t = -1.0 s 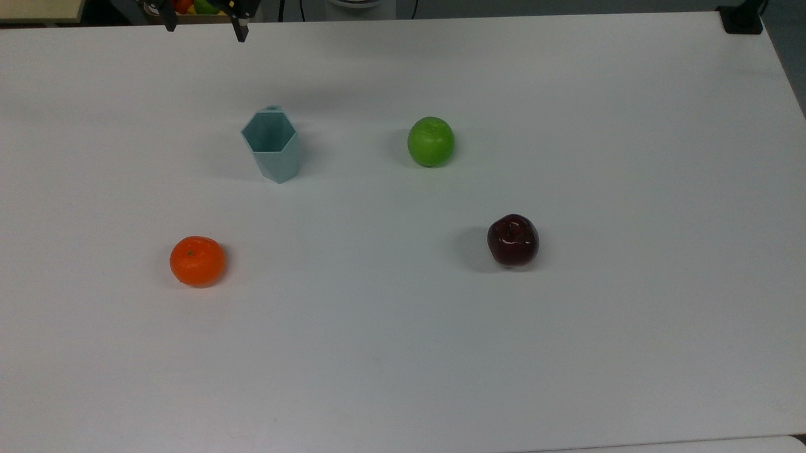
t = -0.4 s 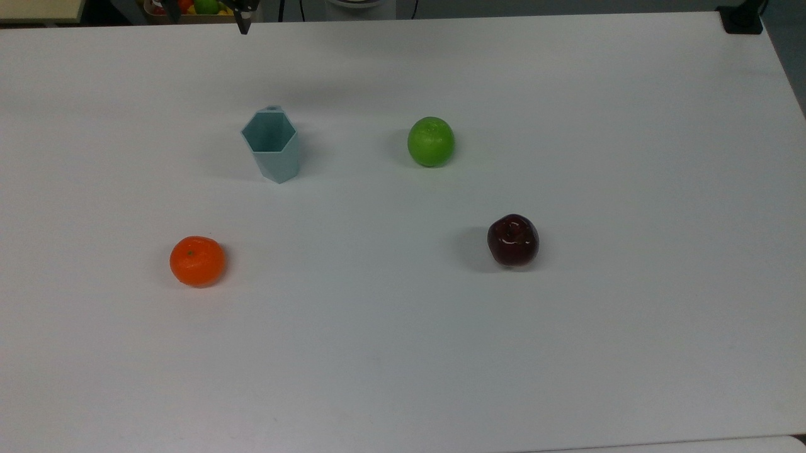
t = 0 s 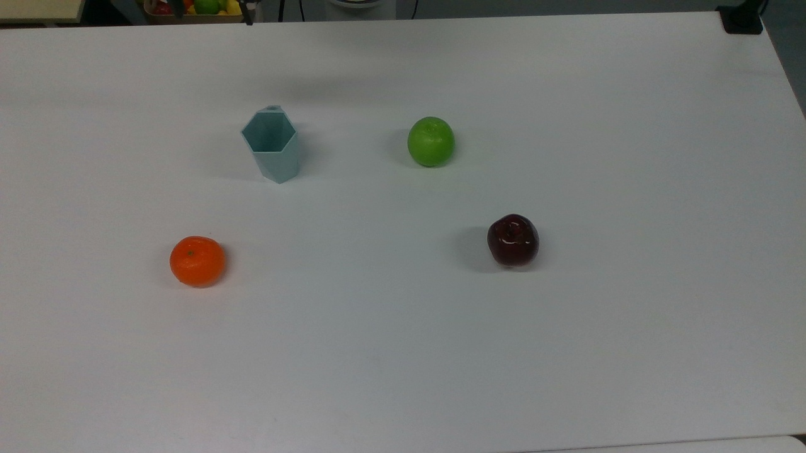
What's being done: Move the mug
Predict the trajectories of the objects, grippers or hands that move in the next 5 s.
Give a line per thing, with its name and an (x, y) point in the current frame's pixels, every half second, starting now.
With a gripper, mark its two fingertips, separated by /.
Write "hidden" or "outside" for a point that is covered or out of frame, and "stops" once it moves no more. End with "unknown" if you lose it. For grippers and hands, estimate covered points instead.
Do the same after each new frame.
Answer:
teal hexagonal mug: (272, 143) (272, 143) (272, 143) (272, 143) (272, 143) (270, 143) (265, 139) (280, 124) (346, 111) (376, 92) (414, 64)
gripper: (185, 15)/(249, 23) (226, 29)/(283, 24) (237, 64)/(291, 59) (238, 103)/(287, 99) (258, 113)/(284, 111) (265, 113)/(278, 112) (262, 113)/(275, 112) (257, 89)/(271, 85) (323, 85)/(335, 78) (346, 77)/(357, 69) (368, 36)/(377, 27)

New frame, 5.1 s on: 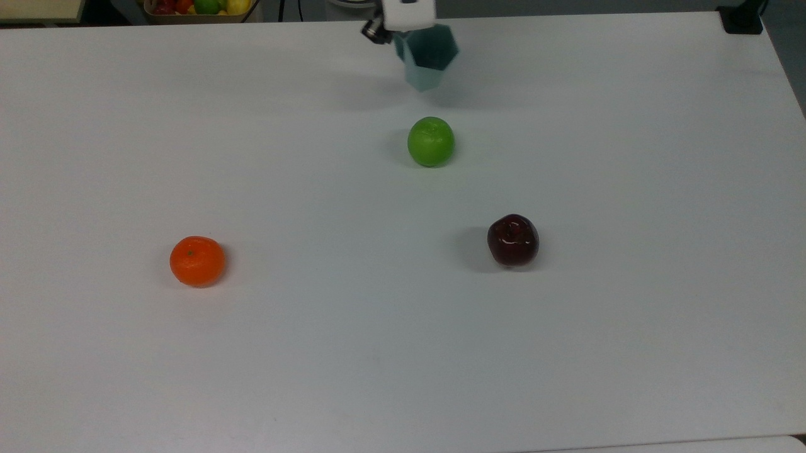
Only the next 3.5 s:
teal hexagonal mug: (426, 55) (501, 85) (521, 141) (530, 161) stops
gripper: (388, 40)/(396, 30) (457, 80)/(464, 71) (479, 135)/(485, 125) (484, 157)/(493, 144) (480, 169)/(506, 133) (427, 127)/(468, 96) (261, 34)/(330, 27) (228, 31)/(295, 37)

